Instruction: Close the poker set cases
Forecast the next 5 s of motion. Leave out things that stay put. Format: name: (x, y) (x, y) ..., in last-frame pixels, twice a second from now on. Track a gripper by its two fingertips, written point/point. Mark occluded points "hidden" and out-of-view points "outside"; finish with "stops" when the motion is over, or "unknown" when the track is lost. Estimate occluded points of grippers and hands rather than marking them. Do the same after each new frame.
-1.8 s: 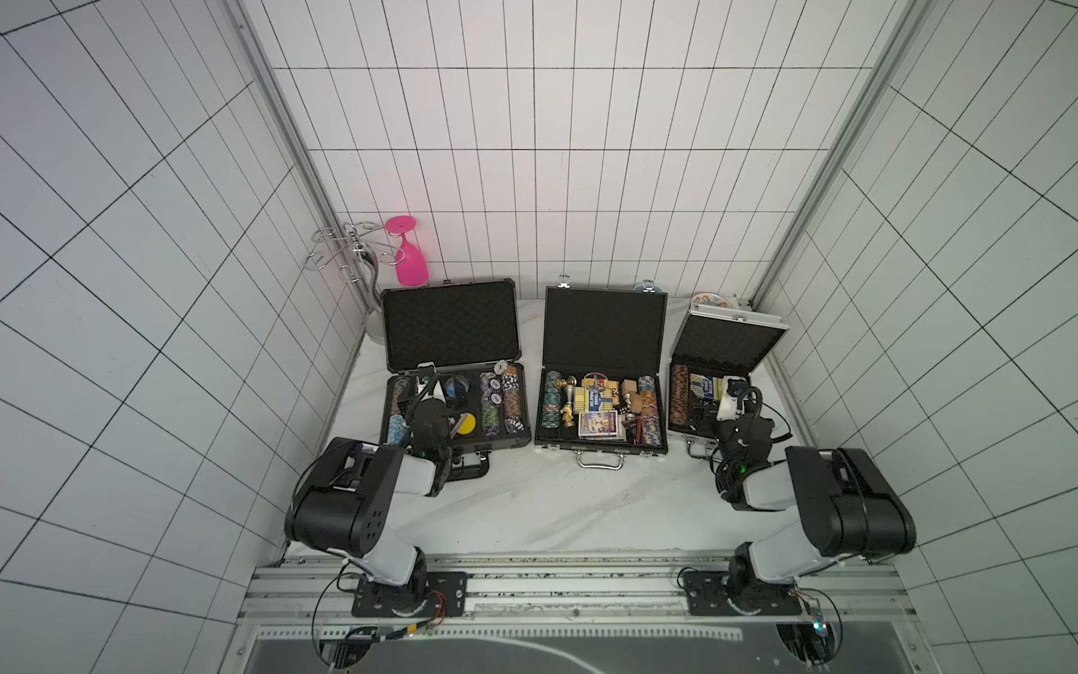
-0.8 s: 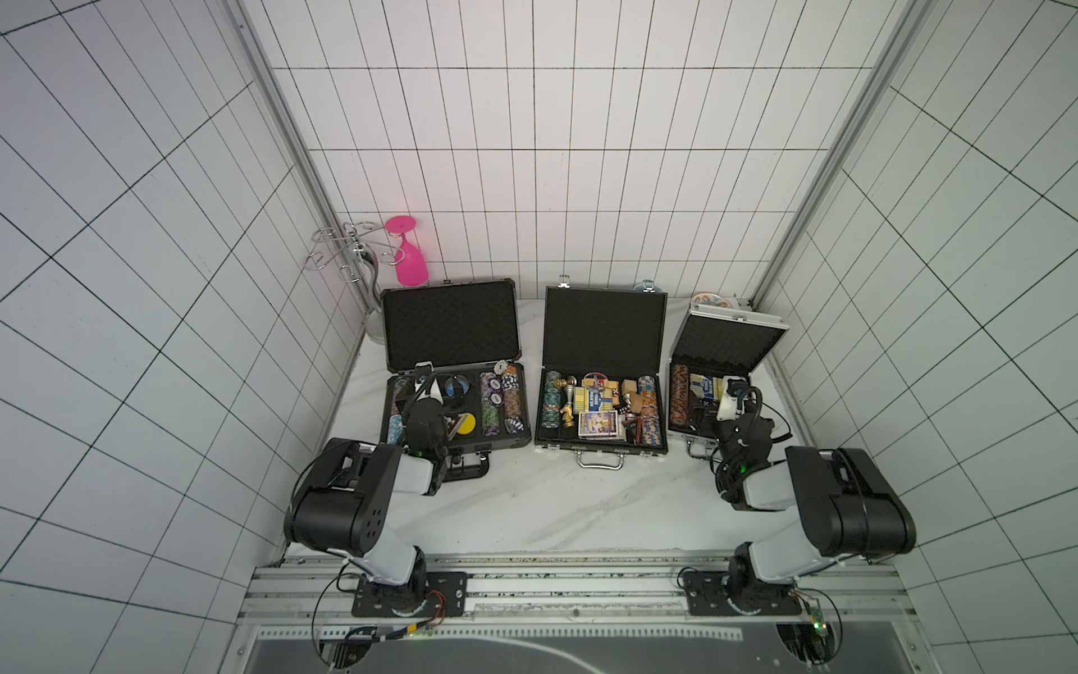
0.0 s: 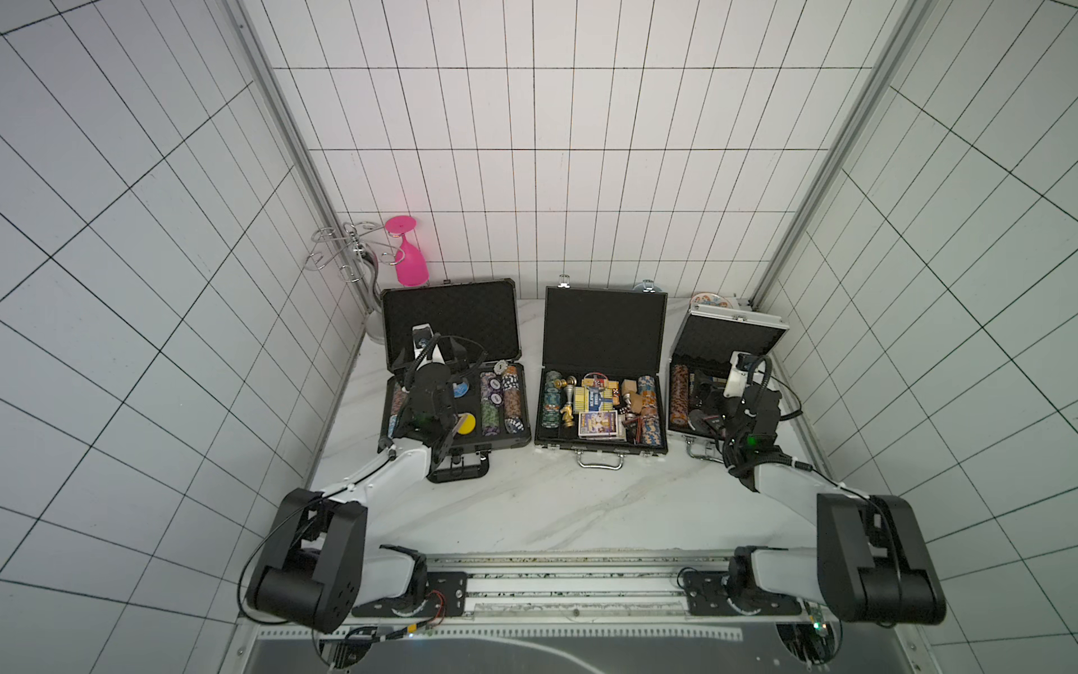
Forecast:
robot's left gripper: (404, 350)/(447, 340) (440, 345)/(482, 338) (539, 390)/(579, 398) (574, 392)/(612, 404) (607, 372)/(645, 384) (612, 367)/(650, 380) (602, 361)/(639, 371) (586, 358)/(623, 366) (573, 349)/(610, 356) (581, 343)/(617, 350) (597, 343)/(632, 351)
robot's right gripper: (695, 372)/(734, 376) (671, 377)/(708, 381) (716, 324)/(755, 337) (749, 298)/(783, 311) (802, 305)/(835, 325) (784, 311)/(810, 330) (777, 312)/(799, 329) (767, 311)/(784, 326) (768, 315)/(786, 330) (765, 322)/(784, 336) (757, 326)/(777, 339)

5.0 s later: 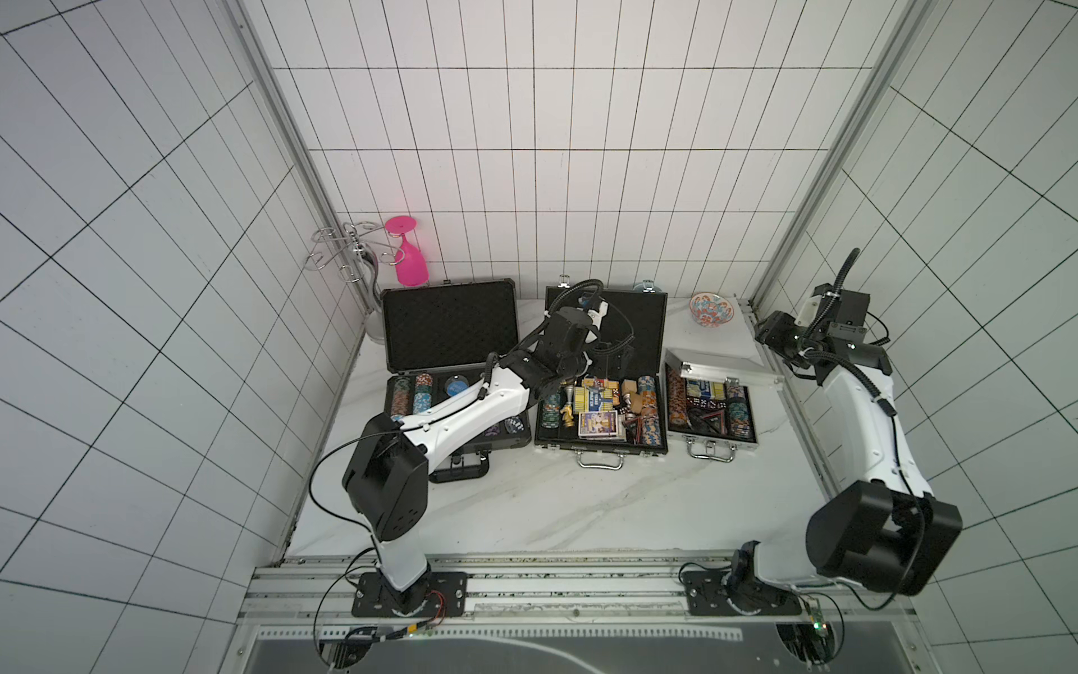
robot's left gripper: (597, 343)/(632, 351) (624, 365)/(658, 373) (599, 356)/(632, 364) (594, 357)/(627, 365) (587, 359)/(620, 367) (582, 360)/(615, 367) (584, 359)/(617, 366) (635, 369)/(666, 379) (658, 398)/(684, 406) (667, 406)/(684, 412) (670, 406)/(685, 413)
robot's right gripper: (757, 326)/(777, 339) (755, 338)/(778, 351) (756, 337)/(782, 349) (711, 352)/(735, 360) (671, 347)/(699, 345) (690, 336)/(723, 329) (696, 369)/(726, 367) (708, 388)/(734, 393) (709, 406)/(732, 414) (709, 425)/(732, 436) (707, 435)/(729, 448)

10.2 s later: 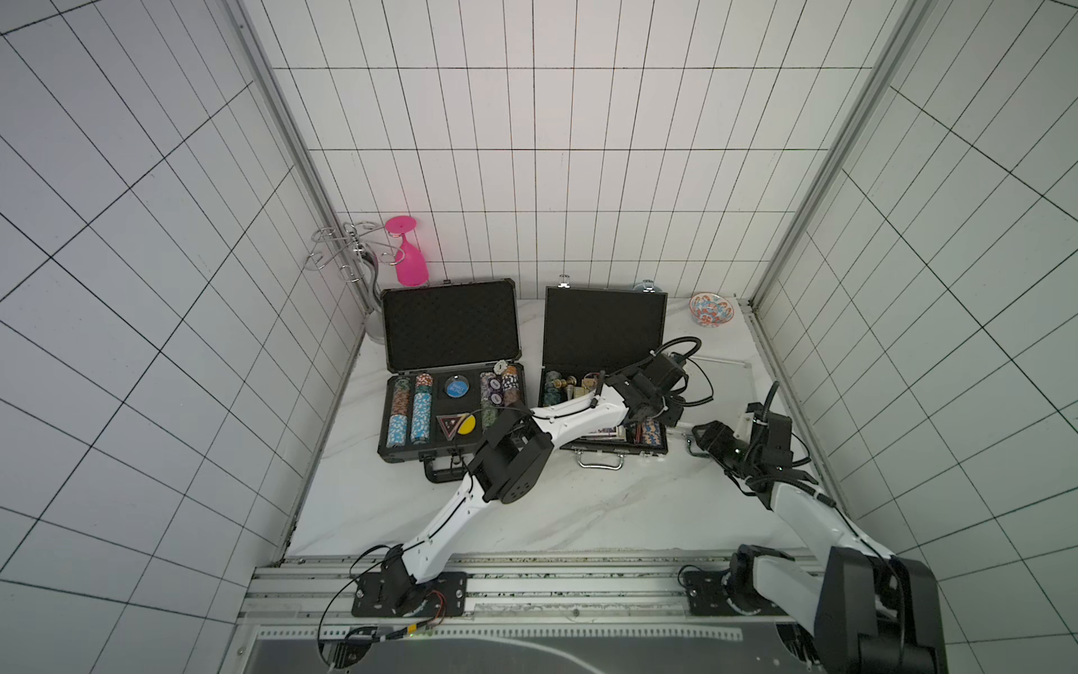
robot's left gripper: (669, 405)/(682, 411) (664, 403)/(681, 410) (664, 404)/(680, 411) (668, 405)/(679, 410) (669, 405)/(679, 409) (669, 405)/(679, 409) (669, 405)/(679, 409) (663, 405)/(676, 411) (692, 402)/(706, 411) (704, 415)/(717, 422) (697, 415)/(708, 423)
robot's right gripper: (694, 429)/(710, 444) (698, 427)/(714, 442) (699, 427)/(714, 442) (699, 425)/(715, 441) (699, 422)/(714, 438) (699, 417)/(714, 431) (706, 428)/(717, 438) (714, 431)/(723, 441) (723, 436)/(731, 444) (726, 439)/(734, 448) (717, 443)/(726, 452)

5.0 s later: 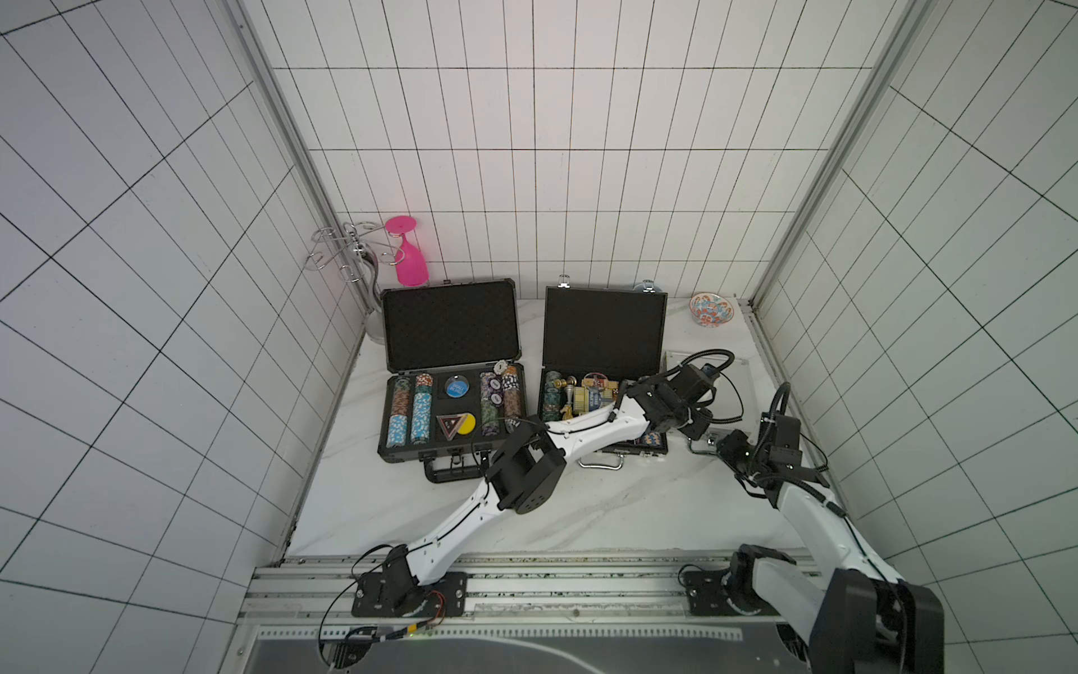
robot's left gripper: (697, 415)/(708, 423) (696, 416)/(704, 421) (696, 416)/(704, 421) (695, 415)/(703, 420) (695, 415)/(703, 420) (694, 415)/(702, 420) (694, 415)/(702, 420) (693, 414)/(701, 420) (691, 414)/(699, 419) (675, 408)/(684, 414) (623, 337)/(648, 345)
robot's right gripper: (717, 443)/(726, 452) (717, 441)/(722, 446) (715, 438)/(717, 440) (714, 437)/(715, 438) (714, 447)/(715, 448) (713, 444)/(713, 445) (711, 443)/(712, 444) (710, 444)/(711, 445) (715, 440)/(716, 441) (729, 407)/(732, 410) (681, 374)/(704, 384)

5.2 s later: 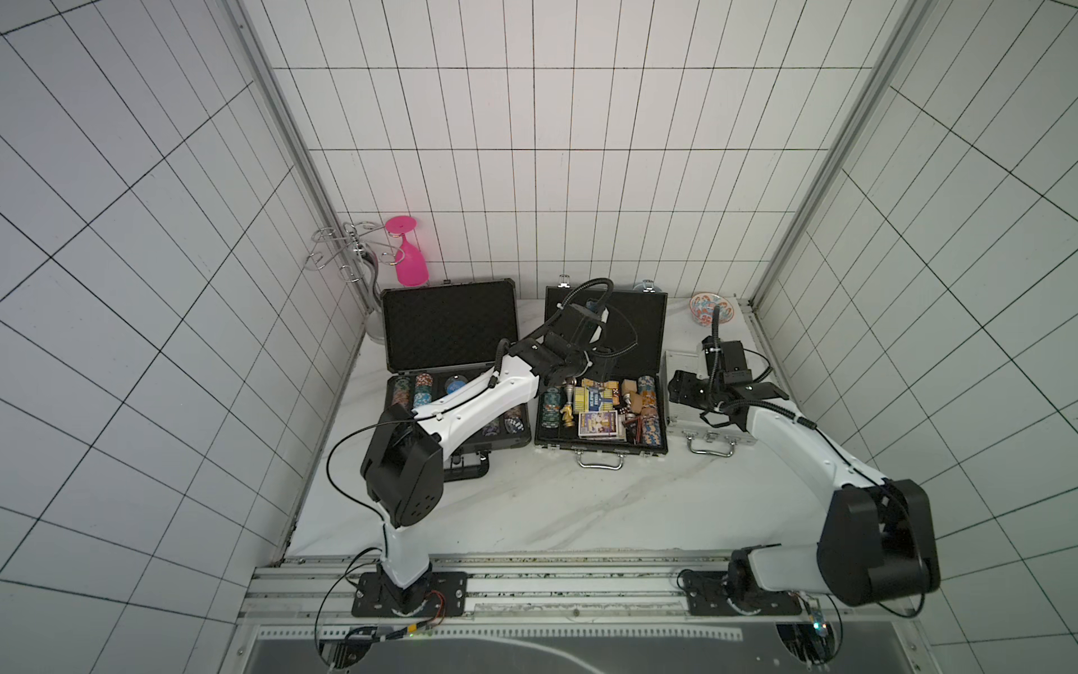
robot's left gripper: (592, 353)/(616, 360) (559, 366)/(583, 371) (547, 361)/(571, 364) (545, 359)/(570, 362) (546, 359)/(570, 362) (546, 359)/(571, 363) (546, 359)/(570, 362) (542, 356)/(566, 359) stops
robot's right gripper: (669, 386)/(697, 393) (665, 398)/(689, 398) (669, 398)/(685, 398) (677, 392)/(690, 393) (681, 379)/(702, 382) (714, 381)/(731, 399) (720, 403)/(734, 423) (719, 406)/(732, 424) (723, 415)/(736, 434) (727, 416)/(737, 429) (727, 408)/(735, 419)

